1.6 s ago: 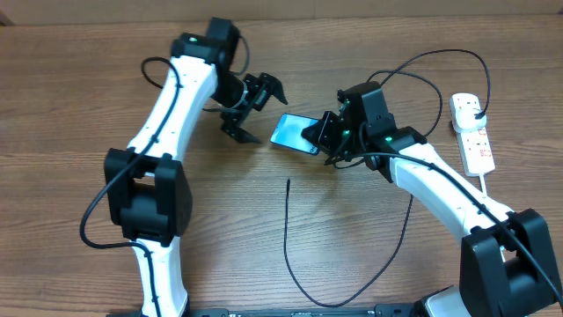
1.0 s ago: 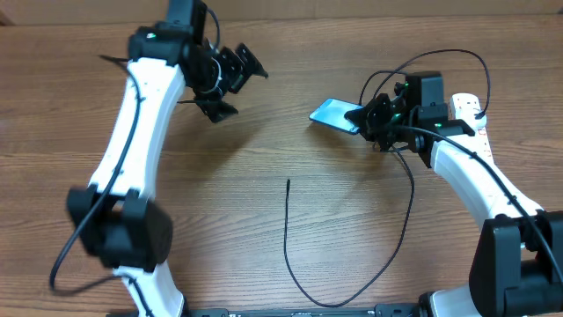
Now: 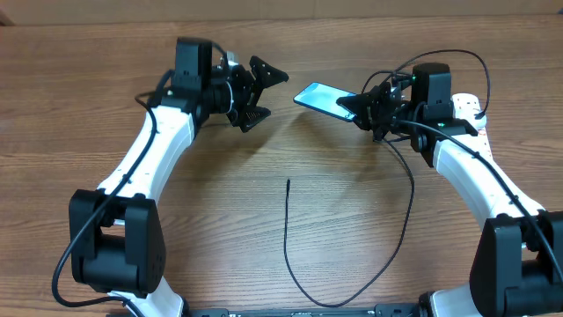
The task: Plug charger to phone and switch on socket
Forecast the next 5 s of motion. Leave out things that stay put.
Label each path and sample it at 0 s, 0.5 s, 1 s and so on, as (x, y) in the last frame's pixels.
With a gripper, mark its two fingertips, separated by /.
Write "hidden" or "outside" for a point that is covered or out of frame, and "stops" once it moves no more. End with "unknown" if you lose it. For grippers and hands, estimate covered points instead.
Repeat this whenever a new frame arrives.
blue-screen smartphone: (327, 101) (315, 108) (303, 115) (298, 118) (298, 118) (298, 118) (298, 118) (298, 119) stops
robot's left gripper: (268, 110)/(284, 77) (280, 126)/(285, 89) (286, 127)/(288, 87) (286, 129)/(289, 90) (287, 125)/(289, 94) (295, 130)/(296, 97) (295, 128)/(294, 100) (294, 123)/(294, 104) (294, 119)/(294, 109) (294, 115)/(294, 112) (294, 115)/(294, 114)
robot's right gripper: (340, 104)/(340, 104) (337, 105)/(337, 105) (316, 115)/(316, 115) (302, 123)/(302, 123) (305, 122)/(305, 122) (305, 120)/(305, 120) (305, 120)/(305, 120) (300, 122)/(300, 122) (300, 123)/(300, 123) (300, 122)/(300, 122) (300, 117)/(301, 125)

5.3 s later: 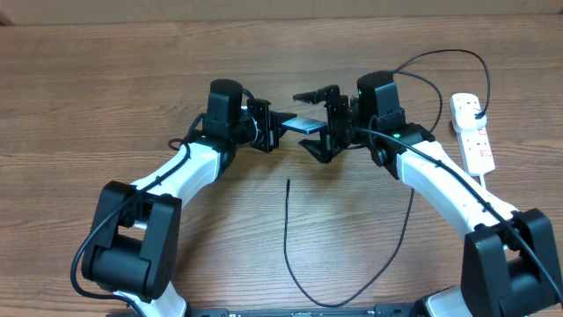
blue-screen smartphone: (299, 124) (267, 115) (240, 113) (214, 110) (203, 108) (203, 106) (202, 106) (202, 106) (202, 106) (203, 107) (200, 96)
black charging cable: (394, 166) (394, 166) (394, 166) (394, 166) (394, 166) (394, 166) (394, 166) (394, 166) (395, 166) (397, 164) (397, 148)
robot's left gripper: (293, 117)/(293, 116) (263, 106)/(264, 105) (243, 103)/(243, 102) (225, 97)/(225, 97) (212, 93)/(212, 93) (211, 91)/(211, 91) (211, 91)/(211, 91) (211, 91)/(211, 91) (211, 91)/(211, 91) (212, 92)/(212, 92) (211, 87)/(211, 87)
robot's right gripper: (296, 100)/(302, 141) (309, 96)/(321, 132) (308, 125)/(335, 146) (294, 150)/(330, 162) (288, 164)/(324, 171) (282, 178)/(319, 182) (287, 188)/(312, 191) (291, 188)/(304, 190) (295, 189)/(296, 189) (309, 184)/(309, 184) (291, 128)/(291, 128)

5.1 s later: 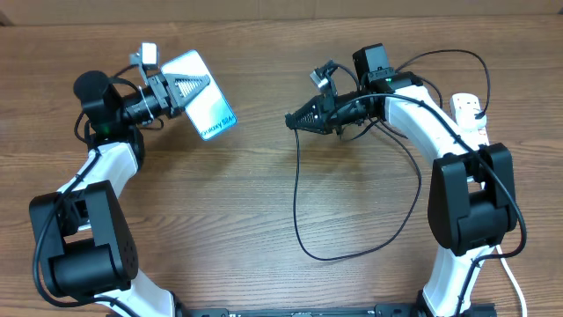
blue-screen smartphone: (199, 94) (197, 78) (214, 76) (220, 79) (219, 77) (217, 75) (212, 74) (214, 74) (214, 74) (216, 72) (214, 68)
black charging cable: (398, 144) (394, 145) (392, 144) (391, 144) (390, 143) (389, 141) stops
robot's left gripper: (208, 80)/(208, 80) (207, 59)/(207, 59) (221, 59)/(221, 58) (223, 60)/(223, 60) (233, 64)/(233, 63) (214, 56)/(214, 55) (212, 56)/(212, 55) (219, 57)/(219, 56) stops
robot's right gripper: (289, 125)/(289, 125) (266, 136)/(266, 136) (264, 132)/(264, 132) (257, 138)/(257, 138) (256, 135)/(256, 135) (256, 128)/(256, 128) (255, 118)/(255, 118) (253, 117)/(253, 117) stops

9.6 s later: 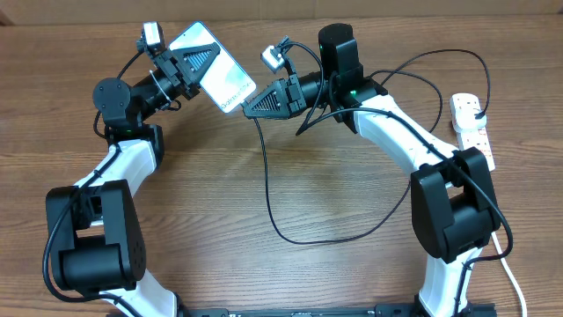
blue-screen smartphone: (213, 67) (209, 71) (206, 76) (217, 91) (240, 113) (262, 135) (274, 143) (279, 151) (282, 151) (281, 140) (284, 138)
black charging cable: (385, 137) (383, 138) (382, 138) (383, 143) (386, 151) (389, 159) stops
robot's left gripper: (220, 49)/(220, 49) (222, 49)/(222, 49) (228, 58)/(228, 58) (214, 68)/(214, 68) (228, 80)/(228, 79) (271, 122)/(271, 122) (282, 134)/(282, 134) (294, 142)/(295, 142) (287, 144)/(287, 143) (285, 125)/(286, 125) (294, 133)/(295, 133)
robot's right gripper: (246, 112)/(246, 112) (247, 113)/(247, 113) (245, 109)/(245, 111) (258, 99)/(268, 110) (313, 111)/(343, 129) (339, 107)/(372, 123) stops

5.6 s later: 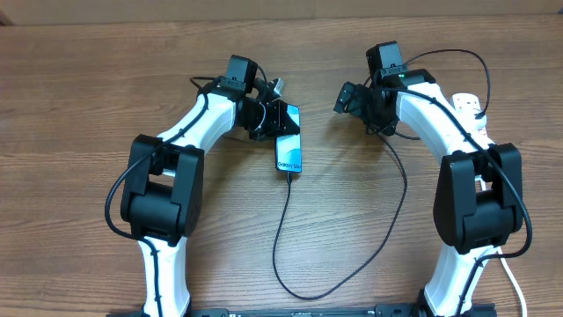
blue-screen smartphone: (289, 138) (289, 139) (289, 141) (291, 143) (293, 145) (291, 148) (290, 150) stops
robot's left gripper: (297, 130)/(297, 130) (297, 131)/(297, 131) (298, 133)/(298, 133) (298, 134)/(299, 134) (301, 139)/(301, 138) (298, 140)/(298, 140) (297, 142)/(298, 142) (295, 143)/(299, 142) (295, 143)/(299, 142) (294, 144)/(300, 142) (288, 148)/(309, 139)

